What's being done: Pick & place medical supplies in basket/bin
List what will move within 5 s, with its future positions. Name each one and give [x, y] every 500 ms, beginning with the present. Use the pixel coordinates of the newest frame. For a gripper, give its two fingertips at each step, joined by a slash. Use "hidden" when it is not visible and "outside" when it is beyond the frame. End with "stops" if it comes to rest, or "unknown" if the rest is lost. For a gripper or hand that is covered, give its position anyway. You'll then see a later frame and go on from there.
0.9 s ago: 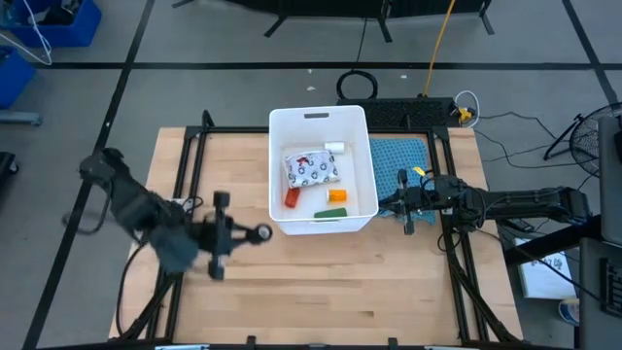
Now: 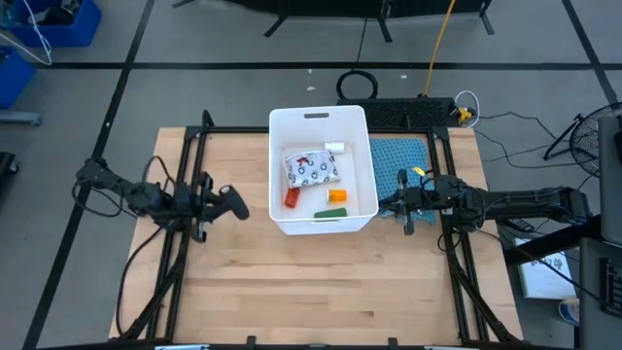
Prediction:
black cylindrical bottle: [234, 202] [266, 199] [297, 196] [327, 193] stops
robot's left gripper: [235, 203]/[235, 206] [270, 173]/[271, 177] [325, 181]/[326, 185] [322, 195]/[323, 199] [321, 186]/[323, 200] [299, 179]/[299, 186] [257, 206]/[257, 206] [244, 210]/[244, 210] [244, 208]/[244, 208] [244, 207]/[244, 207] [244, 197]/[244, 199]
robot's right gripper: [375, 204]/[375, 204] [375, 203]/[375, 203] [375, 203]/[375, 203] [375, 204]/[375, 204] [375, 205]/[375, 205] [378, 209]/[378, 209] [380, 203]/[380, 203] [384, 193]/[384, 193] stops

